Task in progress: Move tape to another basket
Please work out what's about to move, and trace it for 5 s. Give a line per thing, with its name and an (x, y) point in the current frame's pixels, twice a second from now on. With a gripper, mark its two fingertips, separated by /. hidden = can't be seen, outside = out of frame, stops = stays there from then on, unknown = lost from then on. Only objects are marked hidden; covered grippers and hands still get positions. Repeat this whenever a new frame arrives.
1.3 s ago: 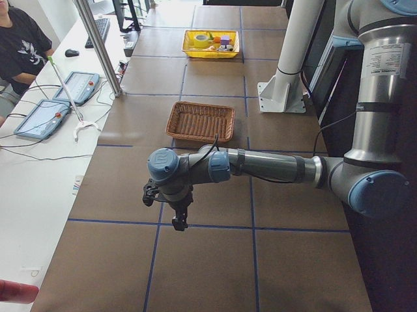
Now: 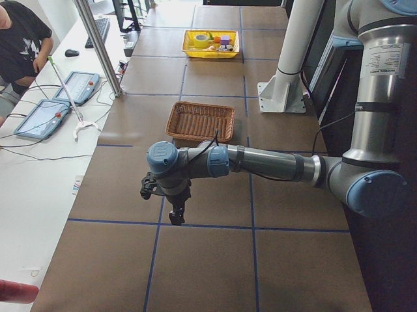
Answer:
robot's left gripper: (182, 221)/(189, 198) (183, 221)/(189, 198) (182, 221)/(188, 198) (181, 220)/(188, 198) (179, 220)/(186, 198) (179, 214)/(186, 192) (179, 213)/(185, 190) (179, 212)/(185, 190) (177, 210)/(184, 188) (172, 186)/(176, 164) (175, 140)/(177, 118)
robot's right gripper: (208, 8)/(207, 3) (208, 8)/(207, 4) (207, 12)/(205, 7) (205, 20)/(201, 16) (203, 31)/(197, 26) (200, 38)/(195, 33) (200, 41)/(196, 37) (200, 42)/(197, 40) (197, 38)/(196, 37) (196, 34)/(196, 33) (202, 40)/(202, 40)

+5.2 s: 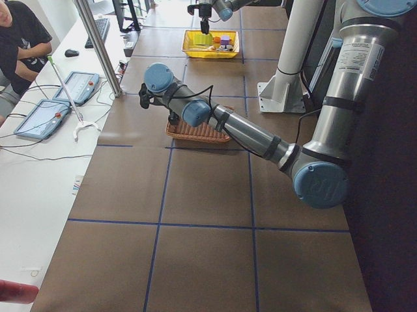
yellow tape roll: (203, 39) (208, 34) (214, 28) (219, 24) (222, 22) (225, 22) (225, 23) (225, 24) (222, 30) (216, 38) (208, 56)
robot's left gripper: (178, 120)/(180, 99) (188, 86)/(189, 66) (195, 67)/(196, 48) (213, 43)/(209, 24) (220, 34)/(216, 16) (222, 28)/(218, 11) (225, 26)/(221, 10) (225, 22)/(222, 12) (223, 19)/(223, 19) (222, 20)/(222, 20) (208, 48)/(208, 48)
robot's right gripper: (205, 44)/(206, 44) (212, 42)/(213, 43) (216, 37)/(217, 39) (218, 33)/(219, 35) (224, 33)/(225, 35) (226, 33)/(227, 35) (227, 33)/(228, 36) (228, 34)/(229, 37) (227, 29)/(230, 40) (224, 26)/(228, 39) (206, 17)/(211, 30)

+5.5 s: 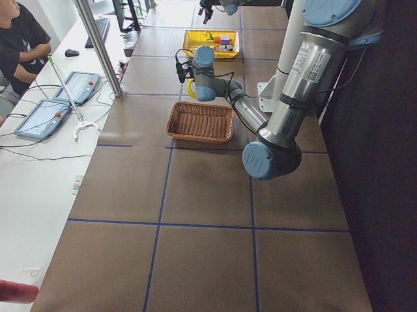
yellow tape roll: (195, 88) (199, 99) (202, 110) (206, 120) stops
robot's left gripper: (196, 79)/(196, 79) (197, 102)/(197, 102) (203, 112)/(203, 112) (204, 116)/(204, 116) (202, 117)/(201, 113) (190, 118)/(189, 104) (162, 153)/(169, 137) (147, 209)/(160, 188) (158, 228)/(170, 204) (165, 222)/(174, 198) (173, 218)/(180, 195)
robot's right gripper: (200, 18)/(204, 26) (197, 17)/(200, 21) (198, 18)/(200, 20) (199, 19)/(201, 20) (199, 19)/(201, 20) (200, 18)/(202, 18) (204, 12)/(204, 8) (211, 3)/outside (214, 2)/outside stops

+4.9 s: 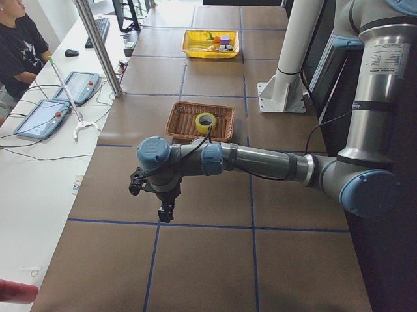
robot's left gripper: (171, 218)/(178, 194) (181, 222)/(187, 199) (182, 218)/(188, 195) (185, 218)/(191, 195) (193, 221)/(199, 197) (195, 224)/(201, 201) (194, 223)/(199, 200) (193, 223)/(198, 199) (192, 225)/(197, 202) (191, 225)/(195, 201) (189, 224)/(194, 200)

